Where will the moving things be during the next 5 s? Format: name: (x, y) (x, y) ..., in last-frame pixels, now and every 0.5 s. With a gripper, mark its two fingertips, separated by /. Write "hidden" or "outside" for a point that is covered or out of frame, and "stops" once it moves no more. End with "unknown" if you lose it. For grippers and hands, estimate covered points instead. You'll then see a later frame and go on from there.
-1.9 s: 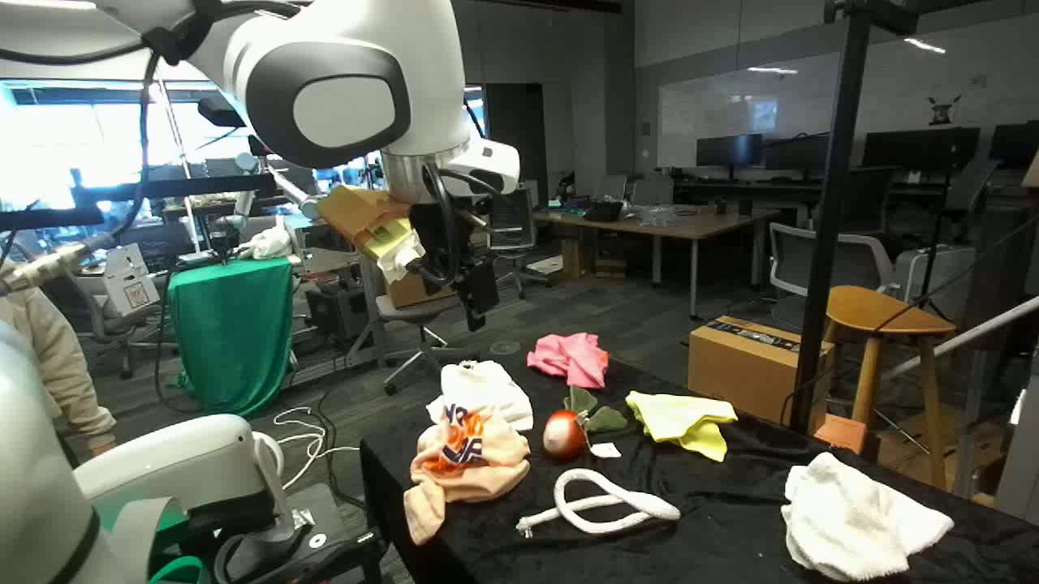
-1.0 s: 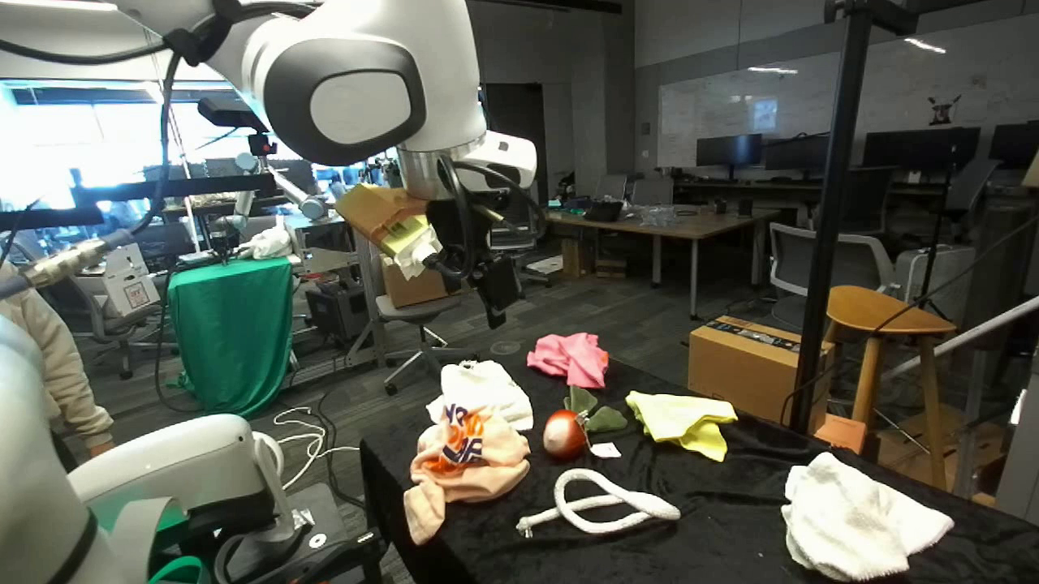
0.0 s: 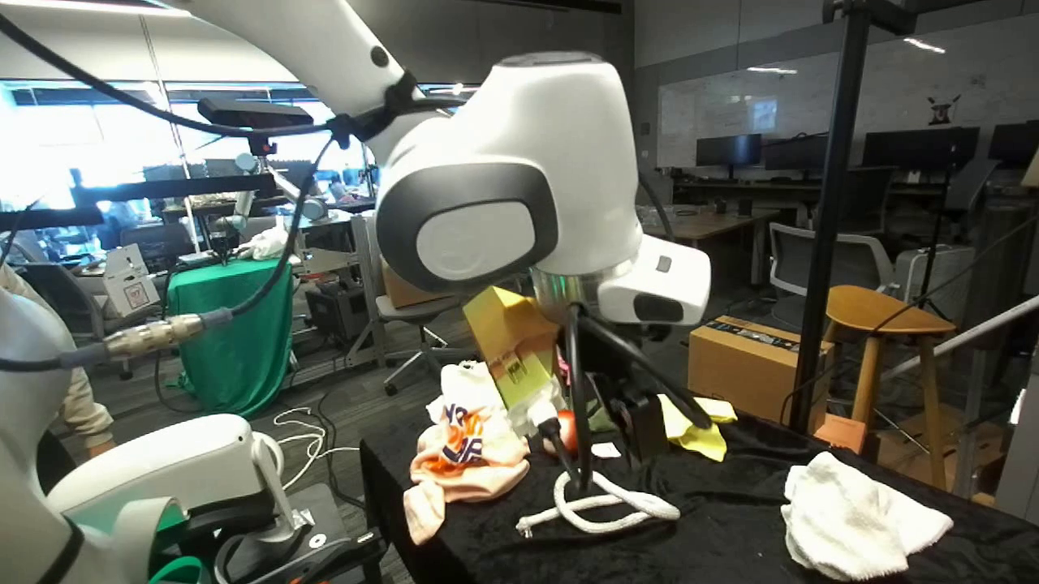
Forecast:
light green cloth: hidden hidden hidden hidden hidden hidden hidden hidden (799, 561) (828, 525) (844, 482)
gripper: (641, 460)/(595, 400) (690, 579)/(646, 493) outside outside outside outside outside outside outside (853, 497)/(849, 488) (851, 414)/(847, 406)

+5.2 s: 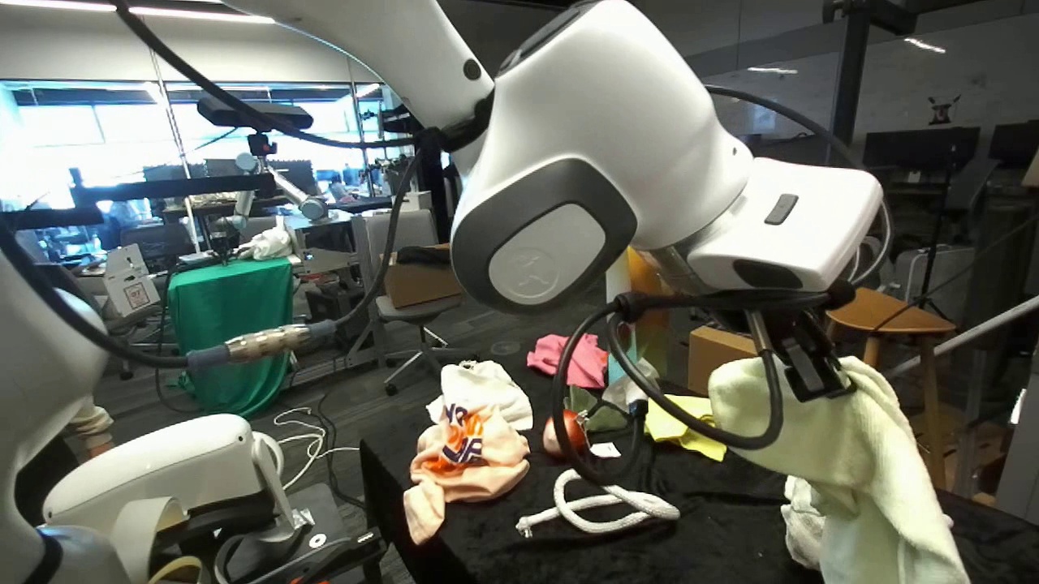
light green cloth: (844, 469) (764, 414) (683, 360) (627, 349) (646, 337) (695, 358) (740, 384) (746, 423) (729, 464) stops
gripper: (842, 388)/(837, 378) (770, 334)/(766, 327) (667, 290)/(663, 285) (597, 284)/(594, 282) (626, 272)/(624, 270) (680, 292)/(677, 290) (737, 320)/(734, 318) (763, 336)/(752, 327) (731, 348)/(705, 329) (640, 358)/(611, 342) (602, 399)/(571, 377)

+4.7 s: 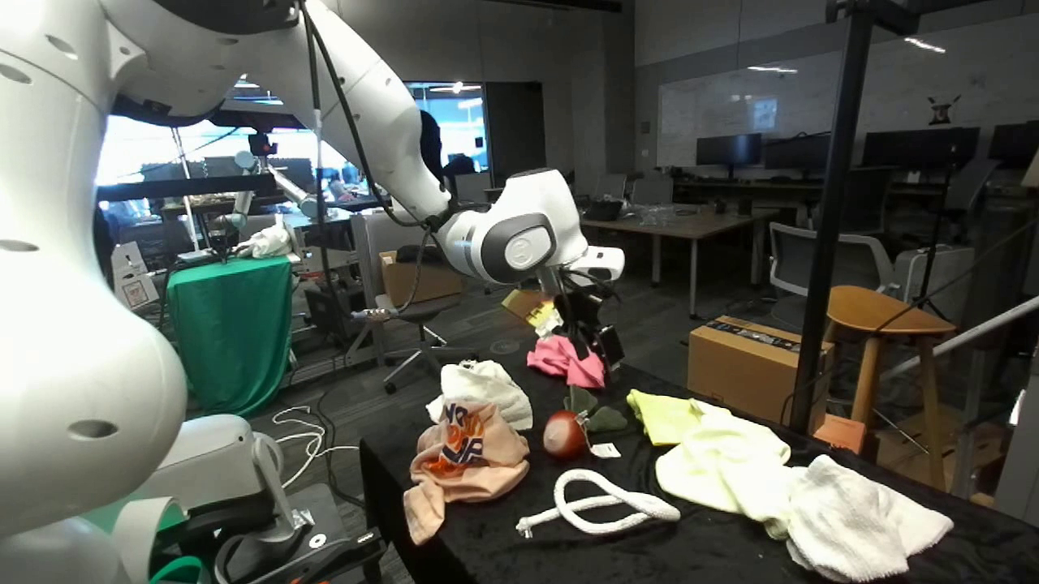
gripper: (615, 376)/(585, 357) (599, 422)/(569, 395) (581, 460)/(556, 422) (566, 474)/(550, 428) (559, 474)/(554, 427) (558, 491)/(565, 441) (567, 496)/(579, 446) (576, 508)/(589, 462) (590, 503)/(595, 486) (600, 496)/(601, 491) (594, 492)/(596, 487)

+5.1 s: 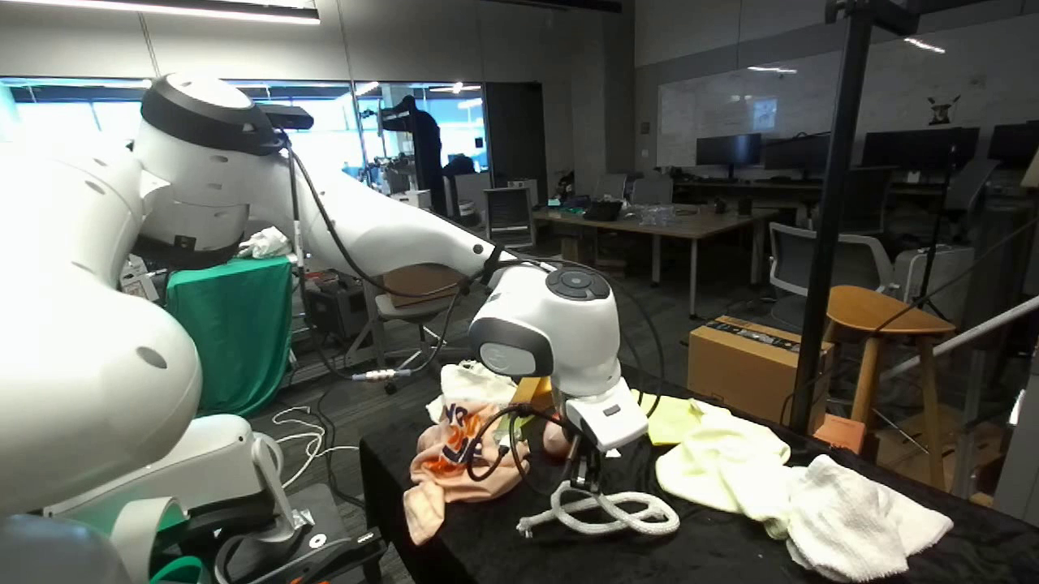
white rope: (604, 511) (602, 513) (602, 511) (602, 511) (605, 507) (607, 502) (616, 481) (673, 457) (738, 432) (802, 407) (799, 438)
gripper: (592, 491)/(593, 487) (579, 509)/(583, 494) (572, 527)/(583, 484) (580, 531)/(591, 482) (594, 529)/(599, 501) (605, 513)/(606, 509) (639, 481)/(639, 475) (685, 417)/(685, 412) (734, 366)/(733, 361) (821, 346)/(820, 341) (849, 334)/(843, 318)

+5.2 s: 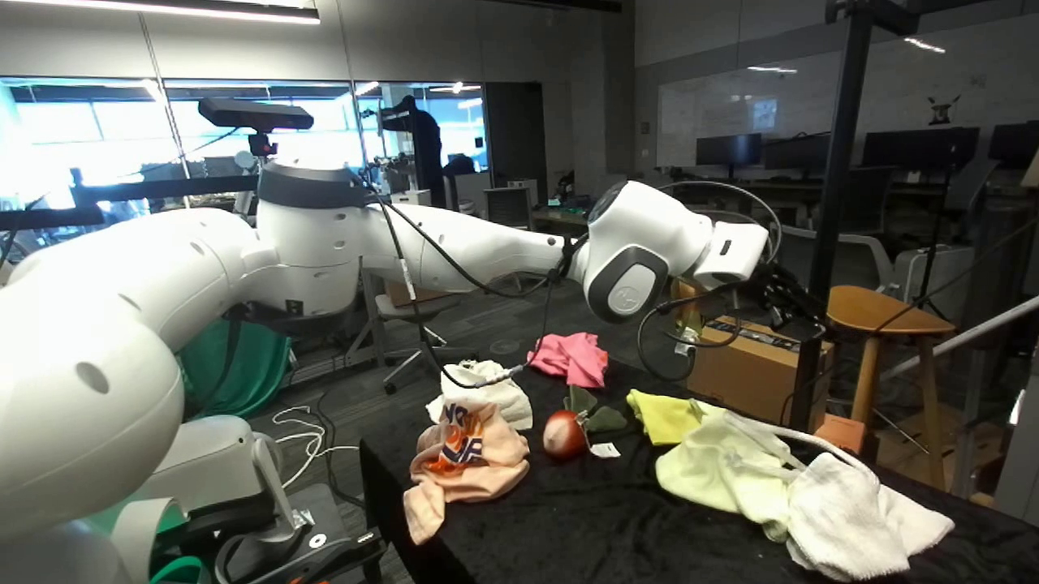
gripper: (833, 334)/(821, 310) (761, 351)/(736, 320) (654, 358)/(628, 332) (596, 365)/(564, 340) (554, 367)/(516, 343) (522, 368)/(482, 350) (504, 374)/(465, 361) (508, 387)/(468, 378) (506, 395)/(467, 384) stops

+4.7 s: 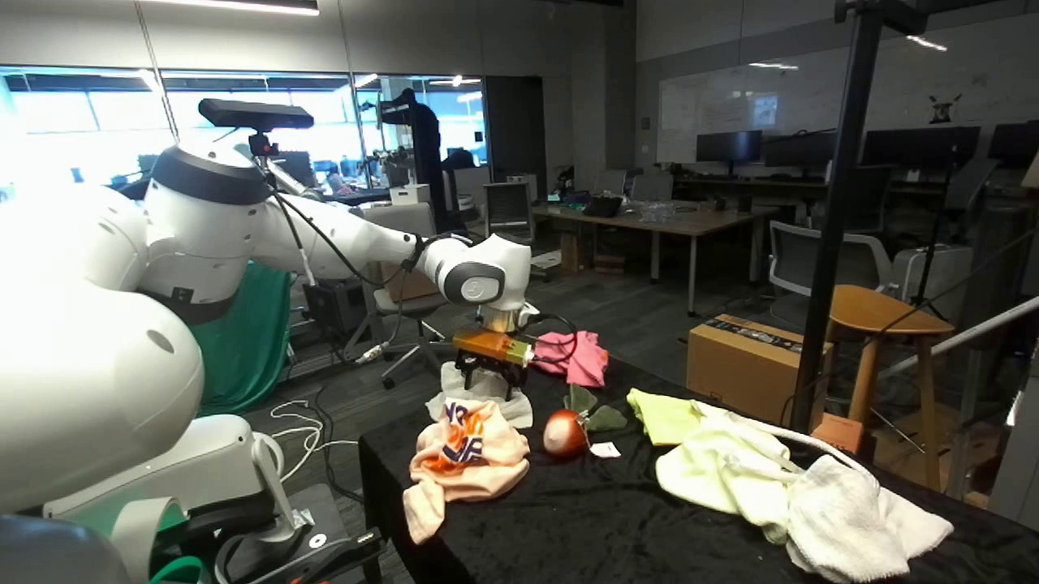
white towel: (482, 396) (482, 396) (489, 392) (508, 384) (547, 370) (597, 361) (640, 373) (678, 389) (715, 399) (725, 476) (726, 483)
gripper: (506, 398)/(469, 387) (506, 396)/(478, 388) (499, 392)/(492, 390) (522, 370)/(518, 369) (556, 343)/(553, 341) (602, 337)/(598, 335) (643, 351)/(641, 347) (676, 366)/(674, 362) (715, 373)/(714, 368) (732, 399)/(730, 379) (693, 411)/(683, 371)

